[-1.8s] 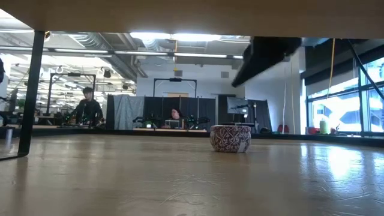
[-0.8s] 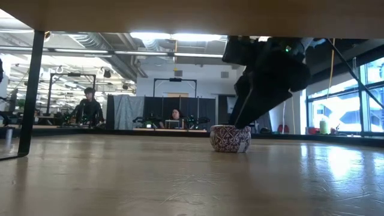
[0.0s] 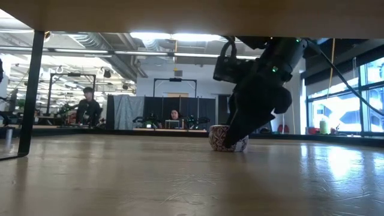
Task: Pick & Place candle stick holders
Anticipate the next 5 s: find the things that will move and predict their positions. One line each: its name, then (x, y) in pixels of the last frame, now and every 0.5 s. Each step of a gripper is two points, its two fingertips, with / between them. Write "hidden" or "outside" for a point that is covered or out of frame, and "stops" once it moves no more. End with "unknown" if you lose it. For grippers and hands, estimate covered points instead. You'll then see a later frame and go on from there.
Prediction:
patterned ceramic candle holder: (229, 139) (232, 138) (235, 138) (245, 95) hidden hidden hidden hidden hidden hidden hidden
right gripper: (226, 146)/(224, 140) (226, 147)/(227, 141) (227, 149)/(230, 143) (238, 103)/(241, 103) outside outside outside outside outside outside outside

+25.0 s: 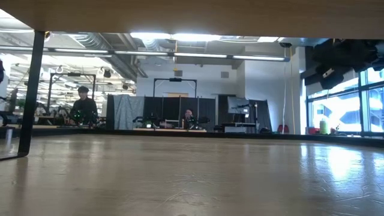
left gripper: outside outside outside outside outside (94, 47)/(96, 47) (94, 57)/(96, 58) (94, 68)/(95, 68) stops

